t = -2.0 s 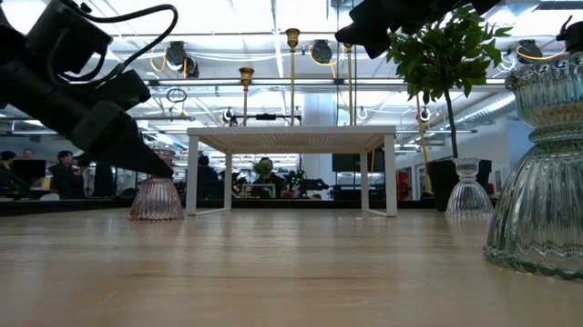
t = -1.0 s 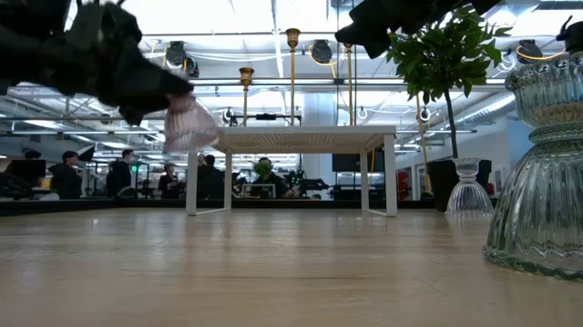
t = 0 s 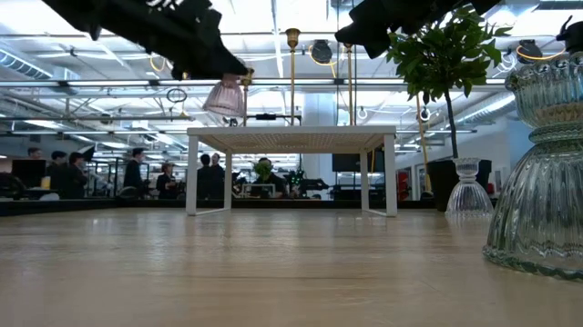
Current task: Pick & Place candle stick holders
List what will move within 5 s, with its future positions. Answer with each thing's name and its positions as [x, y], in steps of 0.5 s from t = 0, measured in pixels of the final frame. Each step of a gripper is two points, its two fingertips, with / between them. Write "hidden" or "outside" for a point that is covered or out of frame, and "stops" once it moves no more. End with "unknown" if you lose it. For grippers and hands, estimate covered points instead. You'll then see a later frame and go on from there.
pink glass candlestick holder: [227, 89] [238, 106] [240, 108] stops
green glass candlestick holder: [544, 171] [544, 171] [544, 171] [544, 171] [544, 171] [544, 171] [544, 171] [538, 172] [488, 134] [414, 100] [341, 85]
robot's left gripper: [240, 76]/[246, 72] [248, 97]/[254, 94] [245, 103]/[254, 99] [242, 103]/[252, 99] [220, 75]/[227, 69] [211, 62]/[215, 52] stops
robot's right gripper: [353, 21]/[340, 39] [353, 21]/[340, 39] [354, 21]/[341, 39] [397, 28]/[372, 47] outside/[404, 27] outside/[485, 45] outside/[490, 102] outside/[497, 139] [497, 113]/[447, 129] [345, 4]/[329, 20] [283, 31]/[286, 37]

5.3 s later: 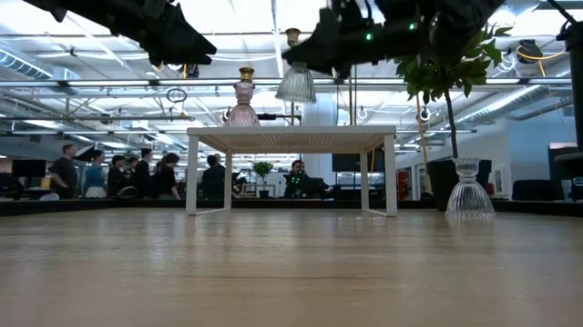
green glass candlestick holder: [297, 76] [294, 104] stops
robot's right gripper: [287, 56]/[291, 60] [283, 91]/[289, 94] [282, 95]/[288, 99] [280, 90]/[290, 96] [279, 86]/[290, 92] [290, 38]/[298, 48] [345, 42]/[347, 49] [396, 73]/[404, 79] [419, 111]/[430, 119] [446, 147]/[460, 158] [462, 162]/[481, 169]

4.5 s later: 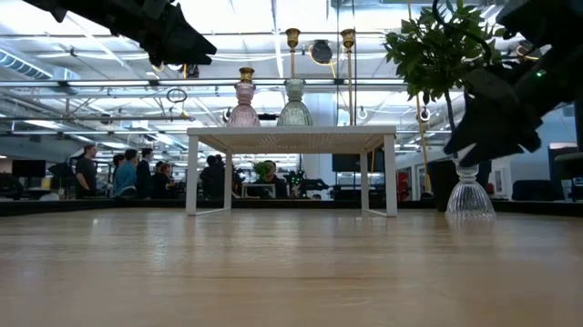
clear glass candlestick holder: [469, 189] [469, 189] [468, 189] [467, 189] [465, 188] [445, 161] [415, 120] [382, 75] [359, 88] [348, 101] [349, 106]
robot's right gripper: [446, 147]/[460, 158] [462, 162]/[481, 169] [457, 165]/[476, 170] [445, 177]/[460, 179] [447, 175]/[454, 176] [429, 147]/[436, 150] [410, 89]/[417, 91] [372, 52]/[377, 56] [344, 80]/[349, 81] [333, 94]/[338, 95] [333, 98]/[339, 101]

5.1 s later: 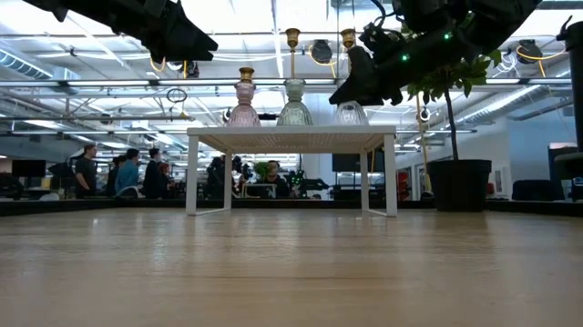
robot's left gripper: [213, 57]/[217, 48] [213, 57]/[217, 48] [213, 57]/[216, 48] [207, 36]/[208, 28] [171, 7]/[171, 7] [136, 24]/[136, 24] [135, 47]/[135, 47] [144, 69]/[144, 69] [145, 76]/[144, 76] [145, 84]/[144, 83] [145, 82]/[144, 81]
robot's right gripper: [333, 100]/[340, 102] [332, 99]/[341, 103] [334, 73]/[346, 79] [347, 33]/[355, 40] [378, 39]/[378, 40] [400, 43]/[400, 43] [437, 51]/[437, 51] [448, 70]/[448, 70] [451, 73]/[451, 73] [453, 89]/[453, 89] [458, 94]/[458, 94]

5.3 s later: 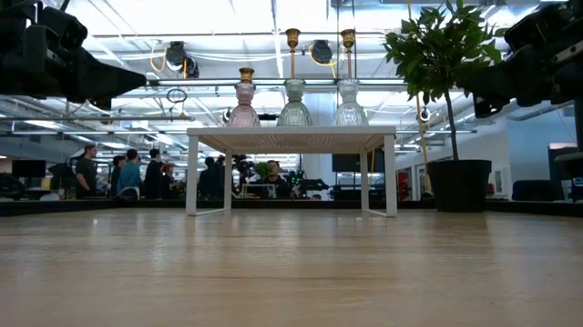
robot's right gripper: [462, 97]/[462, 97] [454, 82]/[454, 82] stops

